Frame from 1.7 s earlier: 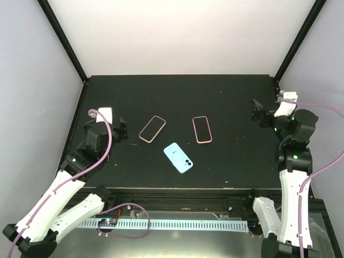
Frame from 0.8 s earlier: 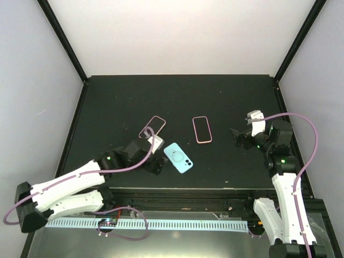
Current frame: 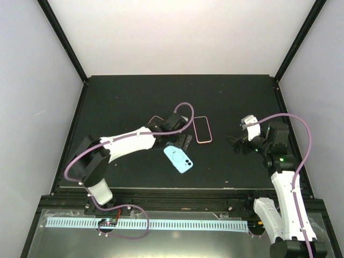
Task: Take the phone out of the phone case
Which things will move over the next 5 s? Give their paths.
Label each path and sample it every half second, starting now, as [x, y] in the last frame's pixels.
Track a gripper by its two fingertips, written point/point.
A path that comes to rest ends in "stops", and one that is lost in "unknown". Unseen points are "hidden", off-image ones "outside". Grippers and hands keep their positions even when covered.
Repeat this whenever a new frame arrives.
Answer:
light blue phone case: [178, 158] [181, 160] [183, 162] [183, 162] [183, 164] [182, 169] [181, 174] [181, 174] [186, 168] [194, 153] [188, 141]
magenta phone with black screen: [178, 158] [181, 160] [183, 162] [183, 162] [183, 164] [182, 169] [181, 174] [181, 174] [186, 168] [194, 153] [188, 141]
left gripper: [191, 137]/[189, 135] [187, 156]/[185, 154] [184, 175]/[182, 172] [191, 156]/[188, 154] [196, 148]/[191, 146] [191, 167]/[184, 161] [190, 178]/[181, 168] [189, 179]/[180, 168] [192, 173]/[182, 163] [199, 160]/[188, 150] [193, 149]/[182, 137]
right gripper: [226, 137]/[226, 137] [227, 137]/[227, 137] [227, 137]/[227, 137] [227, 138]/[227, 138] [227, 139]/[227, 139] [226, 140]/[226, 140] [226, 140]/[226, 140] [226, 141]/[226, 141] [224, 141]/[224, 142] [222, 140]/[221, 145] [213, 135]/[211, 155]

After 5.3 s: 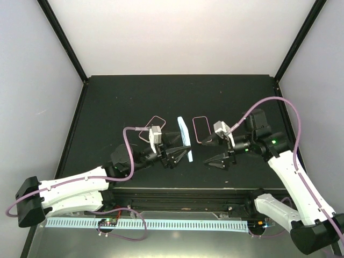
light blue phone case: [185, 139] [185, 140] [187, 139] [187, 138] [190, 135] [196, 130] [197, 130] [197, 130] [196, 130] [182, 141] [175, 151]
magenta phone with black screen: [185, 139] [186, 140] [187, 139] [187, 138] [190, 135] [196, 130] [197, 130] [197, 130] [196, 130] [182, 141] [175, 151]
left gripper: [191, 147]/[181, 134] [190, 149]/[182, 135] [191, 148]/[182, 135] [189, 146]/[181, 133] [188, 140]/[183, 133] [195, 136]/[191, 136] [197, 133]/[192, 135] [197, 131]/[192, 134] [193, 132]/[190, 135] [180, 140]/[178, 143] [174, 151]/[172, 153]
right gripper: [201, 142]/[203, 162] [191, 144]/[194, 164] [188, 143]/[190, 161] [188, 142]/[188, 159] [190, 139]/[190, 152] [196, 134]/[196, 145] [197, 134]/[197, 145] [197, 135]/[198, 145] [196, 136]/[197, 148] [197, 140]/[195, 157] [192, 154]/[194, 168]

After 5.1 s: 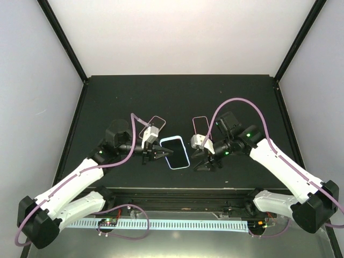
light blue phone case: [175, 153] [176, 154] [177, 154] [177, 154] [177, 153] [176, 151] [176, 150] [177, 144] [178, 144] [183, 143] [185, 141]
magenta phone with black screen: [175, 153] [176, 154] [177, 154] [177, 154] [177, 153] [176, 151] [176, 150] [176, 144] [178, 144] [182, 143] [184, 141]
left gripper: [174, 152]/[171, 154] [174, 152]/[172, 155] [175, 152]/[173, 155] [176, 152]/[173, 154] [175, 151]/[173, 153] [175, 149]/[173, 151] [175, 148]/[173, 150] [177, 137]/[175, 140] [168, 128]/[167, 131] [156, 137]/[154, 141] [161, 141]/[160, 144]
right gripper: [191, 156]/[193, 169] [191, 160]/[192, 168] [191, 164]/[191, 170] [190, 165]/[190, 170] [190, 163]/[190, 167] [189, 159]/[189, 164] [188, 156]/[189, 160] [187, 151]/[188, 156] [188, 150]/[189, 155] [192, 150]/[193, 154] [193, 147]/[194, 151]

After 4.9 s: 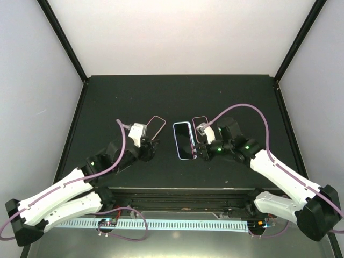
light blue phone case: [185, 141] [183, 143] [181, 144] [180, 145] [182, 144] [182, 143] [181, 141] [181, 140] [180, 139] [180, 137] [224, 112]
magenta phone with black screen: [184, 141] [182, 143] [180, 144] [179, 145] [181, 144] [180, 143] [180, 141] [177, 139] [170, 137] [157, 133] [156, 135]
left gripper: [160, 140]/[158, 144] [166, 142]/[166, 145] [172, 143]/[174, 146] [176, 144]/[180, 147] [179, 144]/[182, 148] [177, 143]/[180, 146] [176, 142]/[180, 145] [174, 141]/[178, 143] [168, 138]/[172, 140] [154, 134]/[159, 135] [154, 135]/[158, 137]
right gripper: [193, 147]/[195, 152] [191, 147]/[192, 151] [189, 146]/[190, 150] [188, 146]/[189, 150] [189, 146]/[190, 150] [188, 145]/[190, 149] [187, 144]/[188, 148] [186, 144]/[187, 147] [183, 145]/[185, 147] [184, 144]/[185, 146] [228, 119]/[229, 122]

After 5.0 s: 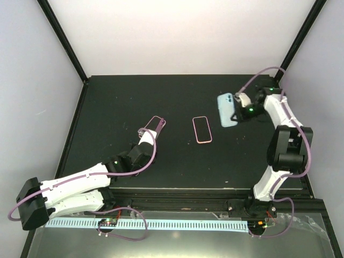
light blue phone case: [227, 110] [241, 127] [243, 130] stops
magenta phone with black screen: [156, 135] [161, 138] [162, 138] [171, 135] [178, 133] stops
left gripper: [154, 135]/[158, 137] [158, 138]/[162, 140] [159, 138]/[163, 140] [170, 138]/[174, 140] [180, 138]/[184, 140] [176, 140]/[179, 142] [172, 142]/[174, 145] [168, 144]/[170, 147] [167, 145]/[169, 147] stops
right gripper: [231, 118]/[233, 120] [245, 133]/[247, 135] [248, 130]/[250, 132] [243, 127]/[245, 126] [238, 124]/[241, 120] [223, 125]/[227, 125] [207, 127]/[212, 130] [194, 128]/[201, 133] [186, 129]/[195, 137] [185, 129]/[193, 138] [185, 131]/[193, 140]

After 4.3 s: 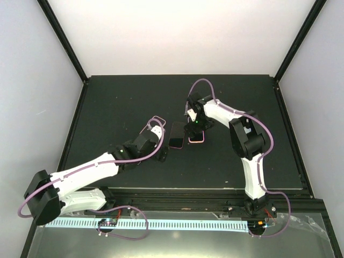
phone in pink case: [196, 130] [197, 129] [198, 128] [200, 126] [201, 126] [201, 126] [203, 137] [199, 135] [198, 134] [195, 133] [182, 136]
left gripper: [167, 146]/[169, 148] [166, 146]/[167, 147] [164, 145]/[166, 147] [163, 145]/[165, 147] [163, 146]/[165, 147] [163, 146]/[165, 147] [169, 141]/[171, 143] [184, 128]/[186, 133] [189, 128]/[190, 133] [188, 128]/[188, 132] [178, 133]/[177, 136]
right gripper: [184, 128]/[193, 137] [185, 131]/[193, 139] [186, 133]/[193, 142] [190, 131]/[200, 138] [192, 128]/[203, 134] [194, 130]/[206, 129] [199, 142]/[211, 137] [197, 142]/[207, 136] [195, 141]/[207, 136] [193, 141]/[206, 137] [199, 149]/[207, 136]

